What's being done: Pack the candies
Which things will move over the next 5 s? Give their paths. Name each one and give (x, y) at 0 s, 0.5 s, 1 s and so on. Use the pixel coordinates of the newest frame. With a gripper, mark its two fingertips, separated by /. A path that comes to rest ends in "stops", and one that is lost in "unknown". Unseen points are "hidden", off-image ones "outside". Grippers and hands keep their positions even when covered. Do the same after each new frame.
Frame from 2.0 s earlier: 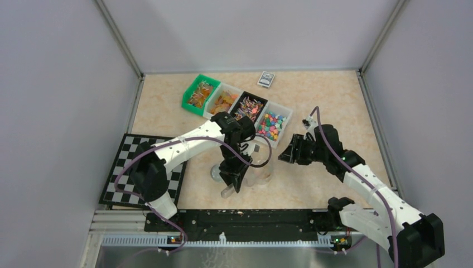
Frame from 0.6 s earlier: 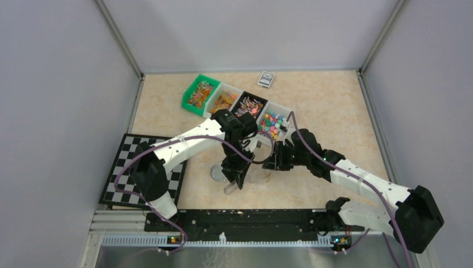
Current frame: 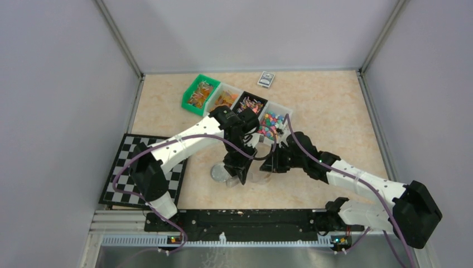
clear plastic scoop: (248, 169) (247, 167) (242, 162) (237, 161) (238, 157) (239, 151) (239, 148) (239, 147) (238, 146) (235, 144) (213, 116)
robot's left gripper: (238, 181)/(243, 183) (235, 178)/(240, 180) (229, 175)/(234, 177) (228, 174)/(233, 176) (232, 173)/(237, 175) (232, 161)/(239, 165) (227, 154)/(239, 163) (227, 153)/(237, 161) (230, 153)/(236, 157) (229, 151)/(234, 154) (208, 120)/(214, 121)
robot's right gripper: (260, 168)/(262, 168) (260, 168)/(262, 168) (260, 150)/(268, 146) (252, 170)/(257, 150) (240, 170)/(242, 156) (238, 156)/(241, 148) (235, 155)/(239, 147) (234, 155)/(238, 147) (234, 153)/(238, 146) (232, 153)/(238, 143) (247, 151)/(263, 133)

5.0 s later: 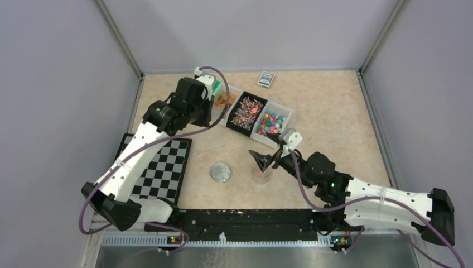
clear plastic scoop: (211, 113) (210, 101) (213, 102) (214, 103) (217, 103) (219, 106) (218, 108) (215, 109) (216, 103) (219, 99) (229, 118)
robot's left gripper: (205, 117)/(210, 119) (201, 105)/(206, 107) (207, 105)/(211, 106) (203, 106)/(208, 107) (209, 105)/(213, 106) (208, 119)/(212, 121) (208, 122)/(212, 123) (208, 123)/(212, 125) (207, 116)/(211, 118) (207, 112)/(212, 114) (216, 131)/(220, 133)
robot's right gripper: (250, 148)/(266, 133) (285, 111)/(301, 115) (281, 121)/(291, 126) (281, 124)/(286, 126) (282, 123)/(285, 124) (281, 121)/(284, 122) (280, 120)/(283, 121) (280, 119)/(282, 120) (279, 119)/(282, 120) (269, 116)/(282, 121) (277, 109)/(293, 114)

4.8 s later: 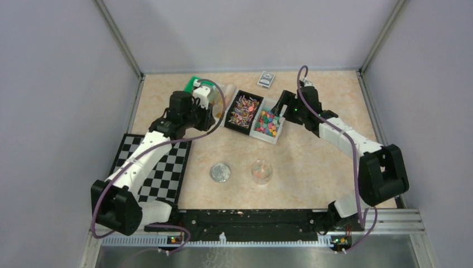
clear plastic scoop: (222, 101) (242, 143) (231, 177) (239, 177) (244, 177) (247, 176) (246, 171) (234, 137) (200, 106) (191, 97) (192, 98)
robot's left gripper: (210, 119)/(214, 121) (224, 159)/(228, 161) (216, 187)/(220, 190) (221, 188)/(225, 191) (225, 187)/(229, 189) (230, 186)/(234, 188) (230, 181)/(235, 184) (224, 155)/(228, 157) (190, 123)/(195, 124) (180, 109)/(184, 109) (179, 112)/(184, 112)
robot's right gripper: (272, 111)/(287, 116) (285, 113)/(302, 117) (290, 116)/(308, 120) (291, 119)/(309, 122) (292, 122)/(310, 125) (293, 122)/(311, 125) (293, 123)/(311, 126) (290, 125)/(307, 128) (284, 129)/(297, 132) (281, 125)/(292, 129) (277, 121)/(289, 124)

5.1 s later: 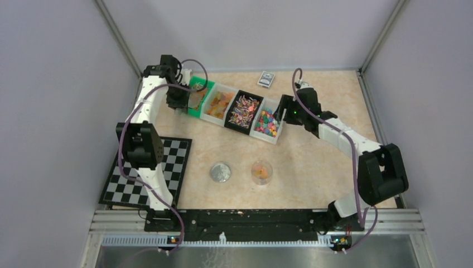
clear plastic scoop: (193, 98) (204, 105) (216, 112) (221, 114) (218, 112) (215, 110) (201, 101) (193, 96) stops
robot's left gripper: (182, 112)/(186, 112) (187, 120)/(191, 120) (207, 128)/(211, 129) (210, 127)/(214, 128) (209, 122)/(213, 124) (209, 121)/(213, 122) (199, 118)/(203, 120) (181, 110)/(186, 111) (179, 104)/(184, 105) (183, 103)/(188, 104) (183, 101)/(188, 103)
robot's right gripper: (274, 115)/(287, 117) (229, 126)/(237, 104) (212, 125)/(212, 104) (210, 119)/(209, 115) (209, 116)/(209, 112) (209, 116)/(210, 112) (216, 134)/(220, 116) (248, 124)/(261, 118) (279, 117)/(292, 120) (277, 121)/(285, 124) (278, 124)/(281, 124)

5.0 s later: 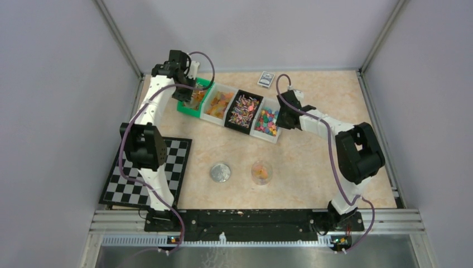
clear plastic scoop: (194, 98) (195, 97) (194, 98) (194, 98) (194, 99) (193, 100) (192, 101) (192, 99) (191, 90) (195, 88) (199, 86)
robot's left gripper: (183, 101)/(188, 103) (184, 110)/(188, 111) (184, 111)/(188, 112) (185, 112)/(189, 113) (185, 114)/(190, 115) (185, 116)/(189, 117) (183, 115)/(187, 117) (183, 113)/(188, 114) (181, 108)/(186, 110) (179, 102)/(185, 104) (185, 101)/(190, 103)
robot's right gripper: (278, 124)/(281, 125) (277, 122)/(279, 122) (277, 121)/(279, 122) (277, 121)/(279, 122) (277, 121)/(279, 122) (276, 121)/(279, 121) (276, 121)/(279, 121) (276, 121)/(279, 121) (276, 122)/(279, 123) (271, 112)/(283, 114) (274, 109)/(288, 111)

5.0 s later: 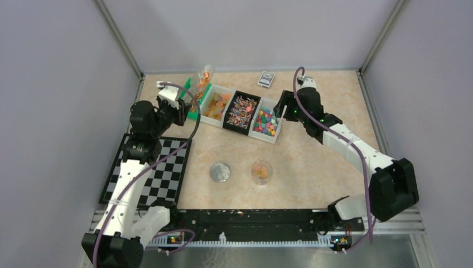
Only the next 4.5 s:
clear plastic scoop: (199, 86) (224, 110) (233, 134) (235, 155) (236, 161) (239, 166) (244, 169) (249, 172) (243, 159) (234, 140)
robot's left gripper: (186, 101)/(191, 103) (208, 120)/(212, 124) (210, 147)/(213, 151) (211, 164)/(214, 168) (213, 168)/(216, 172) (217, 171)/(220, 174) (222, 175)/(224, 179) (225, 177)/(227, 180) (225, 172)/(228, 175) (219, 157)/(222, 161)
robot's right gripper: (274, 109)/(288, 111) (282, 110)/(297, 111) (288, 126)/(302, 127) (290, 125)/(304, 126) stops

